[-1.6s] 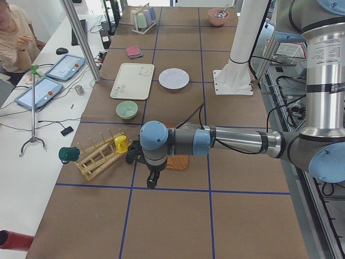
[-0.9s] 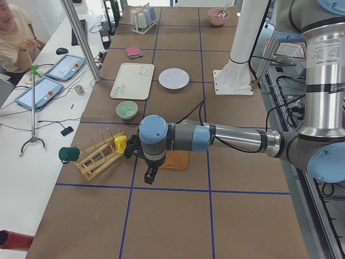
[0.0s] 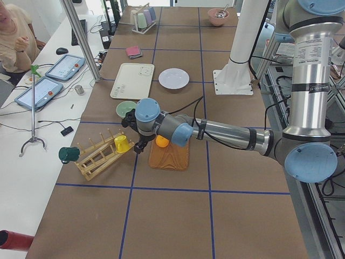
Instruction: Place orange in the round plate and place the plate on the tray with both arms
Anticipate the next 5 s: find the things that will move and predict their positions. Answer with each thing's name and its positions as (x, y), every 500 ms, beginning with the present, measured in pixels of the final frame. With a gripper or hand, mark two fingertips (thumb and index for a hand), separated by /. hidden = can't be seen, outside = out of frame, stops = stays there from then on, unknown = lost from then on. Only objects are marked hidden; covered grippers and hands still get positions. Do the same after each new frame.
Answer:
orange: (162, 141) (162, 141) (162, 141) (162, 141) (162, 141) (162, 132) (160, 114) (162, 96) (168, 79) (171, 76) (173, 77)
hand on the left: (25, 37)/(29, 40) (26, 37)/(30, 40) (27, 37)/(30, 40) (28, 38)/(32, 40) (29, 38)/(34, 41) (27, 35)/(29, 37) (20, 29)/(19, 28) (19, 25)/(17, 24) (24, 25)/(27, 27) (29, 28)/(33, 31) (32, 32)/(36, 35)
robot's left gripper: (142, 150)/(153, 136) (148, 144)/(156, 131) (156, 142)/(163, 130) (160, 145)/(167, 133) (160, 146)/(167, 135) (160, 142)/(166, 133) (157, 122)/(162, 113) (161, 97)/(164, 89) (169, 81)/(171, 74) (172, 79)/(174, 72) (173, 80)/(175, 72)

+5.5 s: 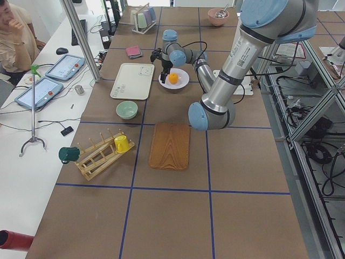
orange: (174, 78) (174, 78) (174, 78) (174, 78) (174, 78) (174, 78) (174, 78) (174, 78) (171, 78) (167, 79) (163, 79)
hand on the left: (17, 21)/(22, 25) (23, 30)/(28, 34) (29, 39)/(33, 43) (26, 36)/(29, 39) (19, 28)/(22, 30) (22, 31)/(25, 33) (27, 37)/(31, 40) (28, 37)/(32, 41) (27, 38)/(31, 42) (26, 39)/(30, 44) (25, 41)/(29, 45)
robot's left gripper: (164, 83)/(168, 75) (147, 106)/(157, 97) (142, 144)/(153, 132) (149, 172)/(158, 155) (156, 181)/(164, 163) (157, 182)/(165, 164) (158, 182)/(165, 164) (158, 182)/(166, 164) (160, 182)/(167, 164) stops
robot's right gripper: (173, 5)/(171, 1) (170, 11)/(167, 7) (167, 22)/(167, 19) (170, 31)/(171, 30) (172, 42)/(176, 42) (178, 56)/(183, 57) (179, 66)/(184, 68) (178, 71)/(183, 73) (177, 73)/(181, 74) (177, 74)/(178, 74) (173, 68)/(174, 69)

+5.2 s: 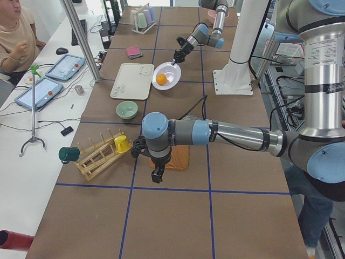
orange: (161, 79) (148, 79) (134, 78) (123, 78) stops
round white plate: (167, 76) (153, 76) (140, 76) (128, 77) stops
hand on the left: (25, 42)/(29, 46) (31, 43)/(35, 47) (37, 44)/(41, 47) (43, 46)/(48, 48) (54, 50)/(59, 50) (62, 53)/(68, 51) stops
robot's right gripper: (171, 64)/(171, 64) (159, 61)/(160, 61) (142, 66)/(143, 66) (137, 67)/(137, 68) (141, 64)/(145, 66) (147, 59)/(152, 56) (150, 53)/(153, 48) (151, 44)/(152, 40) (155, 31)/(154, 25) (164, 15)/(159, 9) (175, 6)/(170, 1)

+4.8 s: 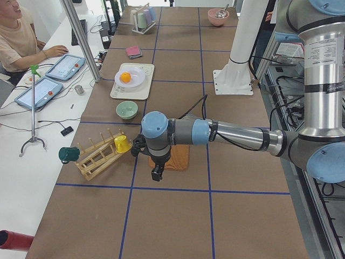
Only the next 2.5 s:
reacher tool with green handle: (33, 110) (33, 110) (33, 110) (33, 110) (29, 110) (22, 110)
hand on the left: (62, 54)/(68, 52) (62, 54)/(68, 52) (36, 59)/(43, 57) (30, 67)/(36, 64) (23, 69)/(31, 67) (12, 66)/(19, 67)
hand on the right: (41, 44)/(46, 45) (41, 44)/(46, 45) (27, 61)/(31, 63) outside outside outside
robot's right gripper: (172, 7)/(166, 3) (178, 5)/(174, 1) (179, 2)/outside stops

